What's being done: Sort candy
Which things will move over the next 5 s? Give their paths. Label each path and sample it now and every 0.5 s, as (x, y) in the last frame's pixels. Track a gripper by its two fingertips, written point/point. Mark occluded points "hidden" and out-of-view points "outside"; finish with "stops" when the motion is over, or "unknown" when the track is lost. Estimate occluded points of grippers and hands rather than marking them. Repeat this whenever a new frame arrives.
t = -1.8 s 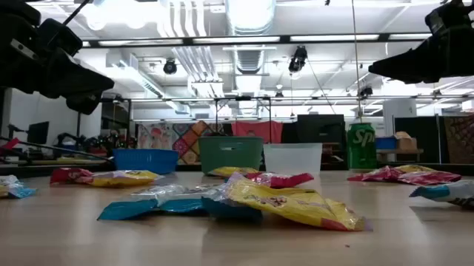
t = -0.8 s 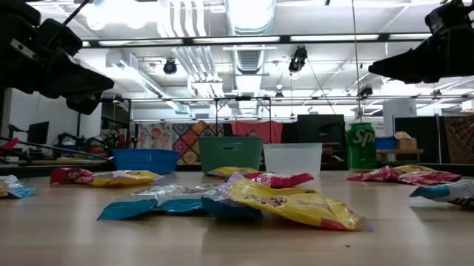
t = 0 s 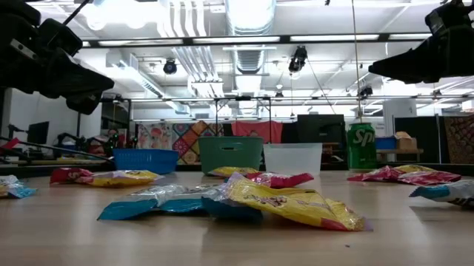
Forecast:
robot's left gripper: (110, 86)/(110, 86) (110, 86)/(110, 86) (112, 85)/(112, 85) outside outside outside (195, 25)/(195, 25) (186, 56)/(186, 56) (189, 61)/(189, 61) (171, 45)/(171, 45) (166, 50)/(166, 50)
robot's right gripper: (374, 76)/(369, 77) (374, 76)/(369, 77) (374, 76)/(369, 77) (372, 64)/(369, 78) (370, 49)/(367, 66) (357, 66)/(360, 78) (343, 80)/(350, 86) (359, 92)/(368, 95) (343, 74)/(352, 79) (350, 88)/(359, 95) (385, 156)/(395, 155)

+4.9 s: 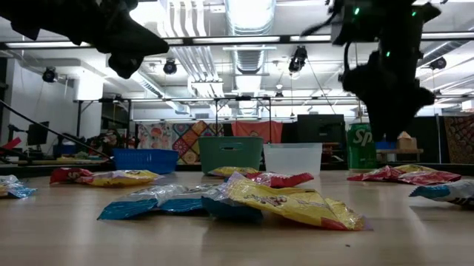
red candy packet: (376, 174) (359, 161) (342, 147) (325, 134) (296, 107) hidden hidden hidden hidden hidden hidden
robot's left gripper: (166, 49)/(166, 48) (168, 59)/(168, 59) (169, 63)/(169, 63) (169, 63)/(169, 63) (177, 48)/(177, 48) (179, 42)/(179, 42) (178, 43)/(178, 43) (131, 113)/(132, 112) (132, 143)/(133, 141) (132, 162)/(137, 162) (132, 175)/(136, 177)
robot's right gripper: (380, 145)/(391, 146) (370, 174)/(378, 171) (361, 181)/(362, 181) (335, 133)/(335, 133) (291, 94)/(292, 94) (298, 134)/(301, 134) (286, 105)/(295, 109) (290, 79)/(296, 88) stops

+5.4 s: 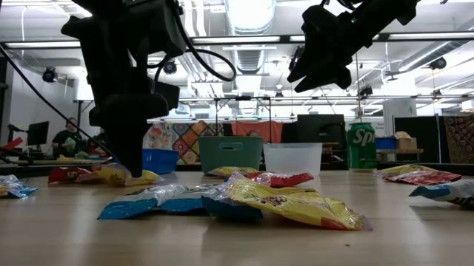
yellow candy packet: (127, 176) (138, 145) (148, 114) (147, 122) (142, 143) hidden hidden hidden hidden hidden hidden
robot's left gripper: (133, 174)/(134, 174) (146, 120)/(146, 120) (161, 87)/(161, 87) (151, 121)/(151, 121) (149, 144)/(150, 144) (158, 123)/(161, 124) (187, 78)/(188, 76) (170, 66)/(165, 62) (139, 29)/(131, 24) (119, 25)/(112, 20) (121, 25)/(114, 20)
robot's right gripper: (289, 81)/(295, 90) (289, 81)/(295, 90) (290, 83)/(296, 92) (290, 86)/(298, 93) (290, 85)/(299, 93) (290, 78)/(298, 89) (291, 96)/(300, 107) (302, 130)/(312, 138) (296, 145)/(307, 149) (271, 174)/(286, 175) (274, 188)/(279, 188)

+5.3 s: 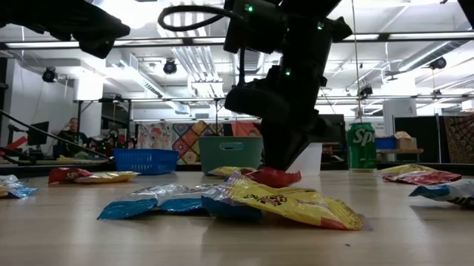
red candy packet: (273, 177) (267, 90) (290, 127) (295, 141) (293, 143) (290, 142) hidden hidden hidden hidden hidden
robot's left gripper: (127, 31)/(121, 25) (136, 35)/(134, 30) (141, 44)/(141, 40) (142, 50)/(142, 46) (145, 61)/(145, 56) (147, 60)/(148, 54) (148, 66)/(149, 60) (147, 65)/(147, 59) (97, 92)/(97, 85) outside outside
robot's right gripper: (272, 180)/(272, 180) (266, 92)/(266, 92) (293, 126)/(293, 126) (299, 140)/(299, 140) (296, 141)/(296, 141) (292, 139)/(292, 139) (291, 140)/(292, 139) (283, 118)/(284, 118) (278, 69)/(278, 70) (281, 61)/(281, 62) (281, 62)/(281, 62)

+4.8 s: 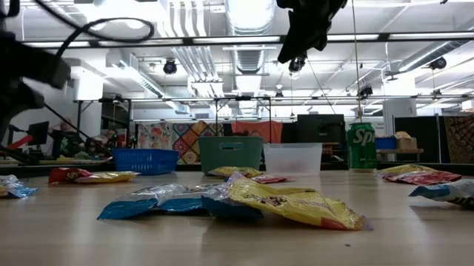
blue and silver candy packet: (6, 184) (8, 181) (17, 167) (58, 130) (168, 90) (214, 102) hidden hidden hidden hidden hidden
robot's left gripper: outside outside outside (43, 119)/(43, 119) (172, 89)/(172, 89) (210, 104)/(210, 104) (214, 115)/(214, 115) (213, 107)/(218, 105) (210, 61)/(212, 55) (209, 37)/(208, 28) (211, 33)/(210, 23)
robot's right gripper: (281, 62)/(281, 62) (281, 62)/(281, 63) (282, 63)/(282, 64) (291, 69)/(291, 69) (307, 81)/(307, 81) (300, 87)/(300, 87) (300, 87)/(300, 87) (302, 87)/(303, 88) (401, 123)/(403, 123) (418, 132)/(419, 132) (422, 160)/(425, 159)

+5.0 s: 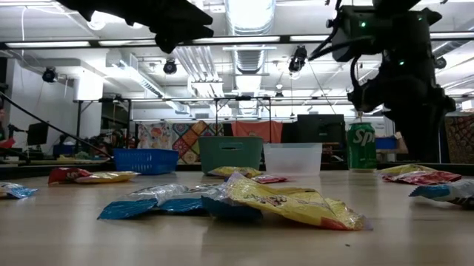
red candy packet: (424, 178) (424, 178) (420, 178) (394, 164) (354, 140) (311, 114) (295, 110) (289, 138) (292, 163) stops
robot's left gripper: (211, 33)/(210, 23) (211, 31)/(211, 21) (214, 41)/(214, 31) (204, 61)/(203, 51) (184, 88)/(184, 78) (166, 87)/(166, 75) (164, 83)/(164, 72) (165, 84)/(166, 73) (150, 98)/(152, 90) (109, 126)/(106, 125) (76, 156)/(68, 158)
robot's right gripper: (422, 160)/(425, 159) (438, 158)/(448, 156) (422, 192)/(434, 191) (405, 174)/(405, 174) (311, 117)/(312, 117) (292, 108)/(292, 108) (298, 114)/(298, 114) (288, 135)/(292, 137) (279, 108)/(290, 115) (272, 84)/(281, 94) (275, 84)/(283, 93)

